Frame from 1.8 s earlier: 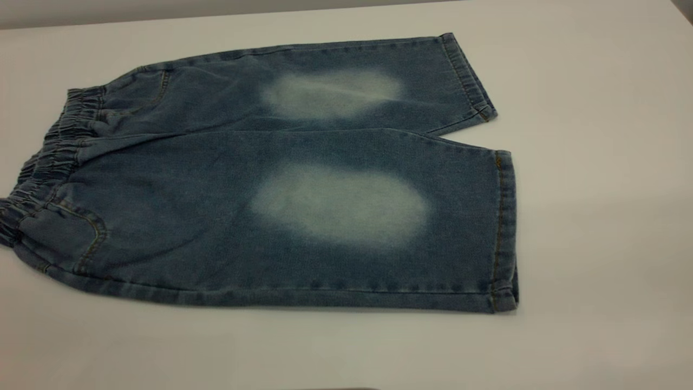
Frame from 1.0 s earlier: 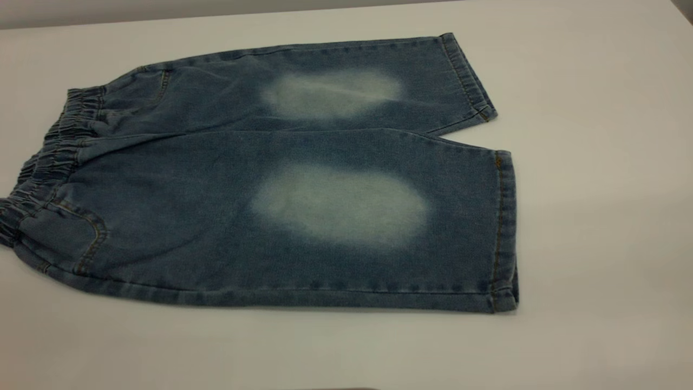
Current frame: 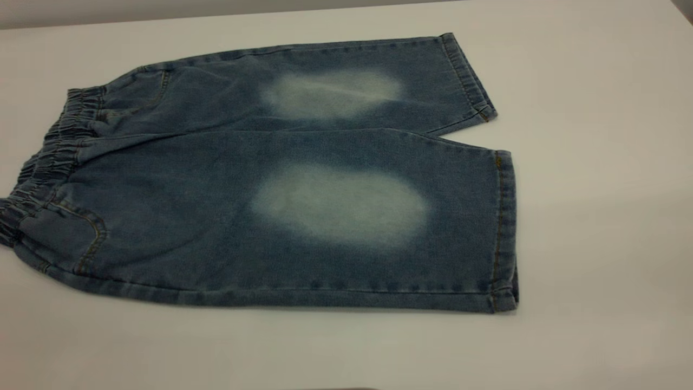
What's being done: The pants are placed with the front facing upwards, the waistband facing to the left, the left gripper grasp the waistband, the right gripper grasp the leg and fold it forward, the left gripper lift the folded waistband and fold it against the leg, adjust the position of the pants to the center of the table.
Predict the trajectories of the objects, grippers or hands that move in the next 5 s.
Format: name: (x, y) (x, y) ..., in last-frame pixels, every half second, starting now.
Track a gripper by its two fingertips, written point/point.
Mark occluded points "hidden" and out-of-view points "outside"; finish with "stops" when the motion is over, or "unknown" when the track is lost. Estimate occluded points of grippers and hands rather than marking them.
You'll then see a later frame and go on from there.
blue denim pants: (276, 177) (276, 177) (276, 177) (276, 177) (276, 177) (275, 177) (274, 179) (276, 180) (291, 178) stops
left gripper: outside outside outside outside outside (47, 216)/(15, 238) (46, 221)/(28, 234) (53, 218)/(48, 223) (90, 188)/(83, 193) (91, 176)/(84, 182) (91, 169)/(85, 174)
right gripper: outside outside outside (600, 89)/(671, 115) (588, 82)/(656, 110) (580, 92)/(647, 123) (578, 125)/(646, 160) (567, 172)/(635, 210) (524, 258)/(584, 300) (488, 268)/(538, 315) (466, 259)/(500, 297)

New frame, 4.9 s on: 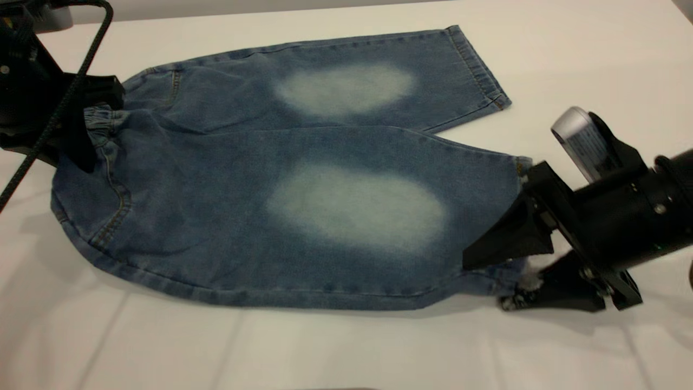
blue denim pants: (292, 174) (289, 166) (288, 155) (303, 173) (333, 133) (324, 107) (314, 86) (312, 81) (310, 85) stops
left gripper: (91, 170)/(84, 175) (92, 161)/(85, 167) (96, 155)/(90, 160) (131, 222)/(122, 226) (173, 133)/(164, 139) (175, 84)/(167, 90) (172, 50)/(165, 56) (165, 71)/(158, 78) (162, 67)/(152, 77) (129, 46)/(102, 71) (97, 25)/(51, 65)
right gripper: (465, 262)/(501, 303) (471, 240)/(496, 266) (488, 208)/(504, 224) (535, 113)/(549, 131) (509, 22)/(520, 39) (490, 7)/(499, 18) (471, 2)/(479, 9) (451, 14)/(457, 25) (450, 13)/(456, 31) (432, 15)/(447, 45) (414, 16)/(438, 59)

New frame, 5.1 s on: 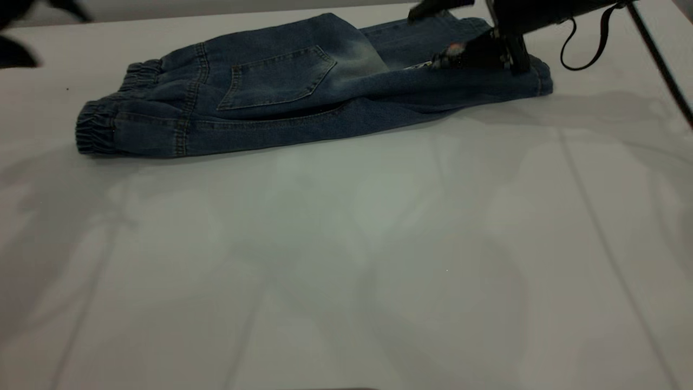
blue denim pants: (307, 87) (307, 87) (307, 87) (307, 87) (307, 87) (307, 87) (307, 87) (307, 86) (300, 85) (287, 83) (287, 84)
left gripper: (89, 19)/(39, 64) (64, 31)/(25, 83) (40, 43)/(11, 102) (23, 65)/(0, 128) (71, 86)/(46, 145) (91, 93)/(71, 150) (122, 103)/(103, 155) (131, 111)/(120, 141) outside outside outside
right gripper: (409, 16)/(435, 63) (399, 34)/(427, 76) (388, 51)/(418, 90) (380, 65)/(412, 101) (379, 65)/(409, 101) (379, 64)/(409, 101) (379, 64)/(409, 101) (363, 29)/(388, 65) (319, 27)/(344, 57) (266, 74)/(298, 98) (267, 116)/(306, 131)

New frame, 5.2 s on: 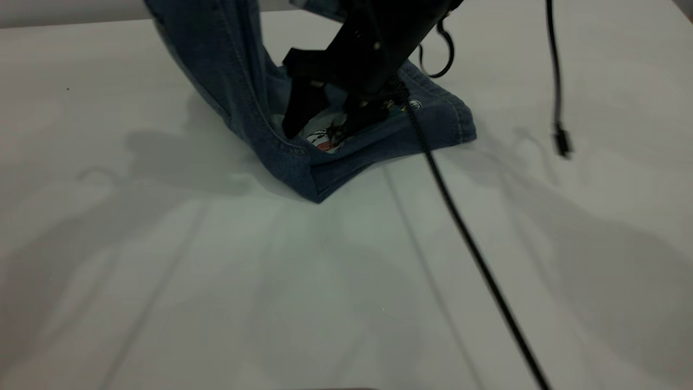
blue denim pants: (292, 85) (312, 92) (327, 108) (336, 112) (336, 109) (336, 109) (340, 114) (348, 126) (360, 133) (366, 134) (366, 134)
left gripper: outside outside (370, 35)/(364, 41) (396, 19)/(383, 30) outside outside outside outside outside outside outside
right gripper: (288, 134)/(329, 143) outside outside outside outside (349, 65)/(396, 46) (352, 129)/(407, 108) (343, 142)/(403, 134) (338, 128)/(400, 127) (332, 103)/(395, 99) outside

